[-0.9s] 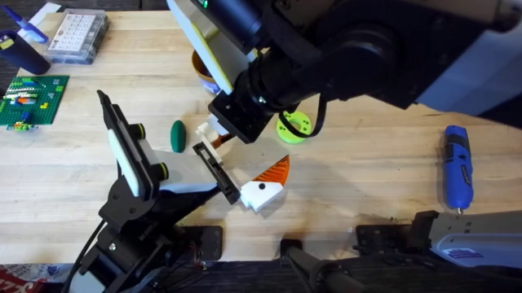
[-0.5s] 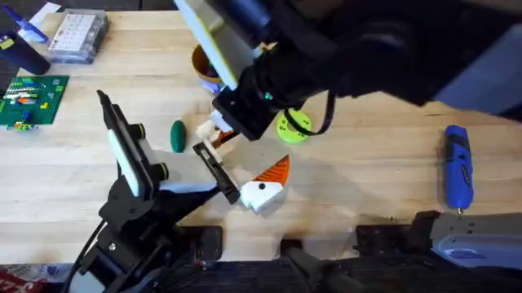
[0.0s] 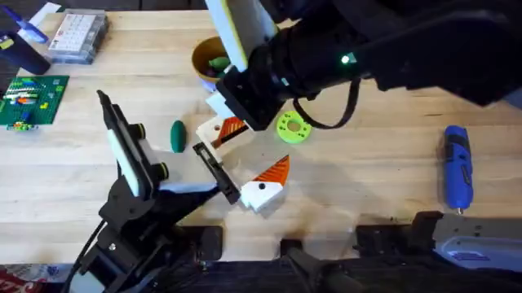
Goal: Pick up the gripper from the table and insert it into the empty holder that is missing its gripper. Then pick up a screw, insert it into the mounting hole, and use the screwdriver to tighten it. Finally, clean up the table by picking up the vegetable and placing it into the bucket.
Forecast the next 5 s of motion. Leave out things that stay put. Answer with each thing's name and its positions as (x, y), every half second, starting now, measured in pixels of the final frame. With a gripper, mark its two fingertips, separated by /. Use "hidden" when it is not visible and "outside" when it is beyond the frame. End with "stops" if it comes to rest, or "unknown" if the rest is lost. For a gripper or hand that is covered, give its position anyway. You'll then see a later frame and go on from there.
right gripper: (230, 112)/(237, 116) (221, 118)/(228, 122) (225, 121)/(232, 125) (226, 127)/(232, 131) (226, 131)/(233, 135) (225, 133)/(232, 137) stops

